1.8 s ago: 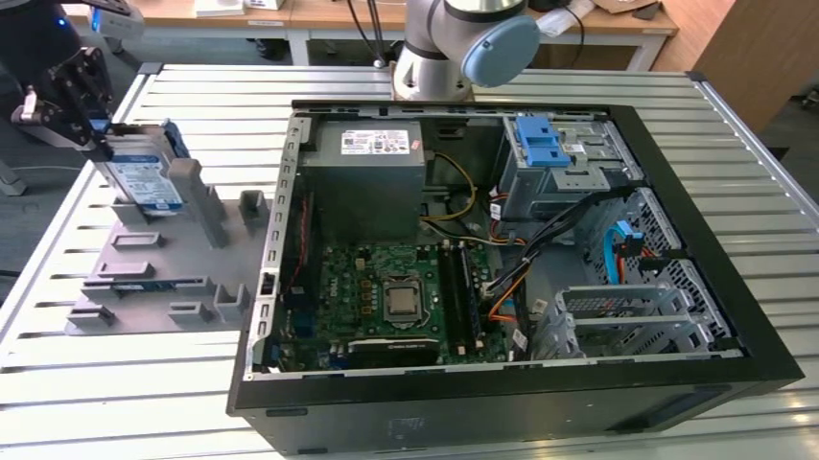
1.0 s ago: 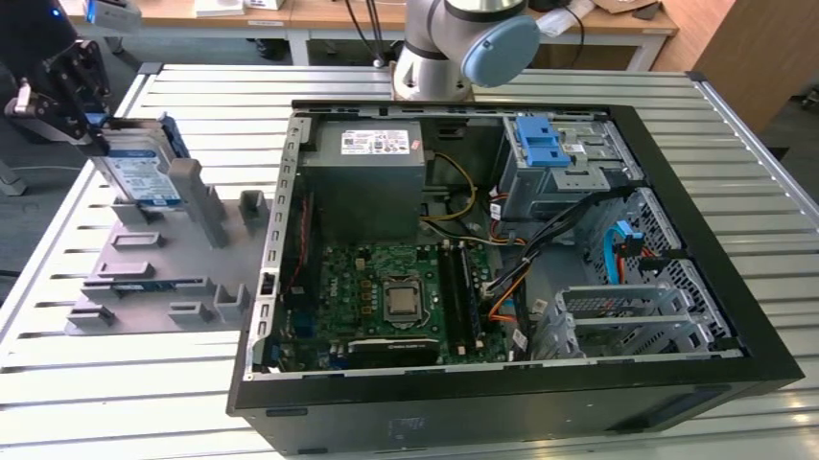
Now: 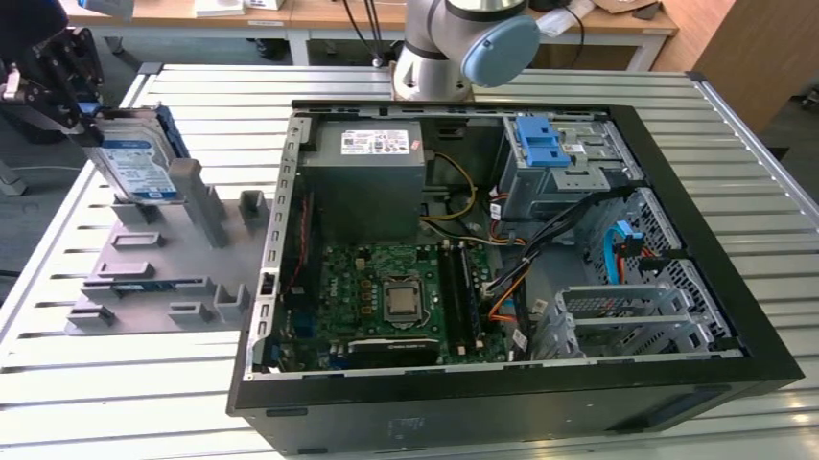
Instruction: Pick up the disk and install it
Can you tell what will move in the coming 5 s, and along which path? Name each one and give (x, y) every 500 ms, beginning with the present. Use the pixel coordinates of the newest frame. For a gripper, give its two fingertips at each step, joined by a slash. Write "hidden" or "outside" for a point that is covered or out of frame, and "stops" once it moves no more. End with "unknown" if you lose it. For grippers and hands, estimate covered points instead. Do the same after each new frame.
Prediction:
hard disk in blue caddy: (142, 158) (140, 154) (138, 151) (136, 148) (135, 146) (133, 143) (132, 141) (131, 140) (131, 138) stops
gripper: (104, 133)/(94, 149) (100, 128)/(91, 143) (98, 124)/(88, 139) (95, 120)/(85, 135) (94, 117)/(83, 133) (93, 117)/(83, 132) (93, 116)/(82, 132) (92, 115)/(81, 130) (91, 113)/(80, 128) stops

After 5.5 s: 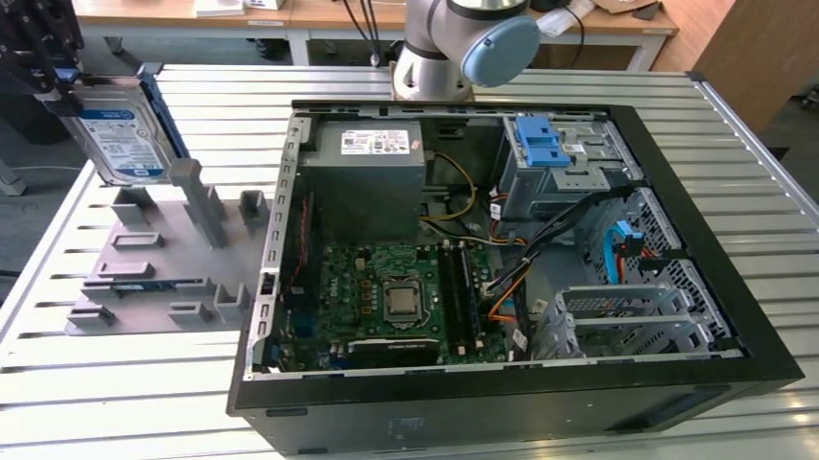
hard disk in blue caddy: (125, 132) (123, 128) (121, 125) (119, 121) (117, 118) (114, 115) (112, 111) (110, 107) (108, 103) (105, 98) (102, 94)
gripper: (85, 104)/(74, 119) (83, 101)/(72, 116) (81, 97)/(69, 113) (78, 94)/(67, 109) (76, 90)/(64, 105) (73, 86)/(62, 101) (71, 83)/(59, 98) (68, 78)/(56, 93) (65, 73)/(53, 88) (63, 69)/(50, 84) (60, 65)/(47, 80)

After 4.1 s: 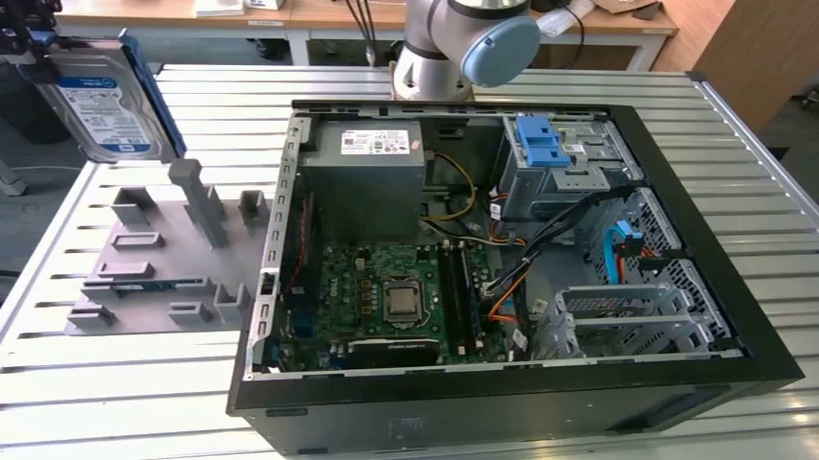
hard disk in blue caddy: (108, 102) (104, 97) (101, 93) (98, 88) (95, 83) (93, 80) (91, 78) (89, 75) (88, 73) stops
gripper: (65, 72)/(52, 87) (62, 68)/(49, 83) (60, 64)/(46, 79) (56, 58)/(42, 72) (51, 51)/(38, 66) (49, 47)/(35, 62) (45, 42)/(31, 56) stops

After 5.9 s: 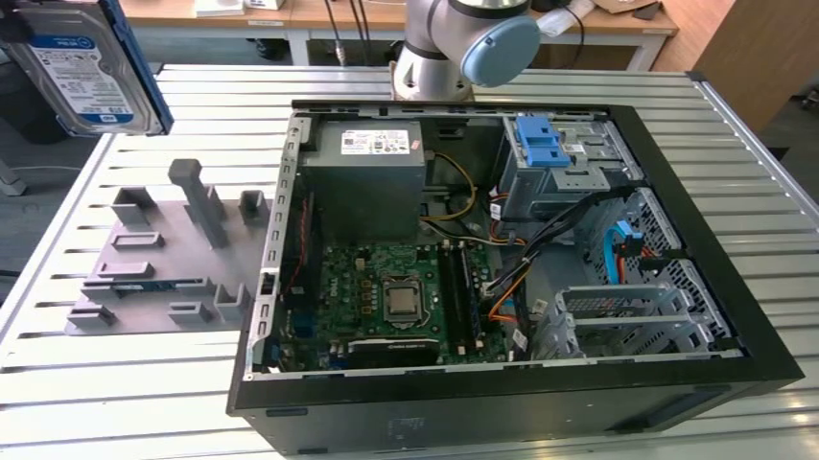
hard disk in blue caddy: (83, 66) (81, 62) (78, 57) (75, 53) (73, 49) (70, 45) (67, 40) (64, 35) (60, 29) (56, 24) (52, 18)
gripper: (39, 32)/(25, 47) (36, 26)/(21, 41) (33, 22)/(17, 36) (29, 17)/(14, 31) (27, 12)/(11, 27) (24, 9)/(8, 23) (22, 5)/(5, 19) outside/(2, 14) outside outside outside

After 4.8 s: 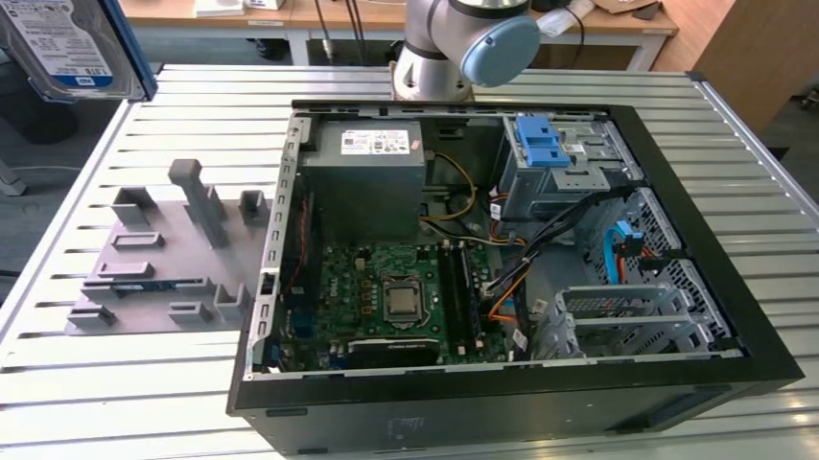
hard disk in blue caddy: (54, 20) (51, 15) (50, 13) (51, 13) (53, 13) (58, 13) (62, 13) (66, 13) (69, 13) (72, 13) (76, 13)

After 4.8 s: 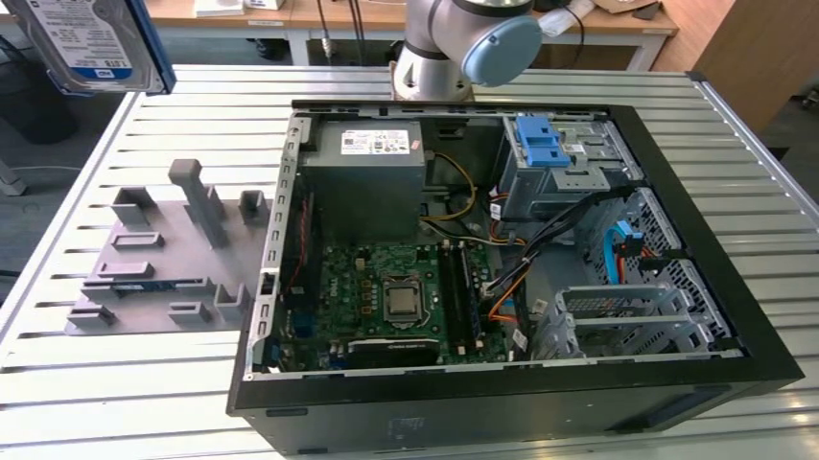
hard disk in blue caddy: (74, 13) (79, 13) (83, 13) (88, 13) (95, 13) (101, 13) (106, 13) (109, 15) (112, 17) (118, 19) (122, 19)

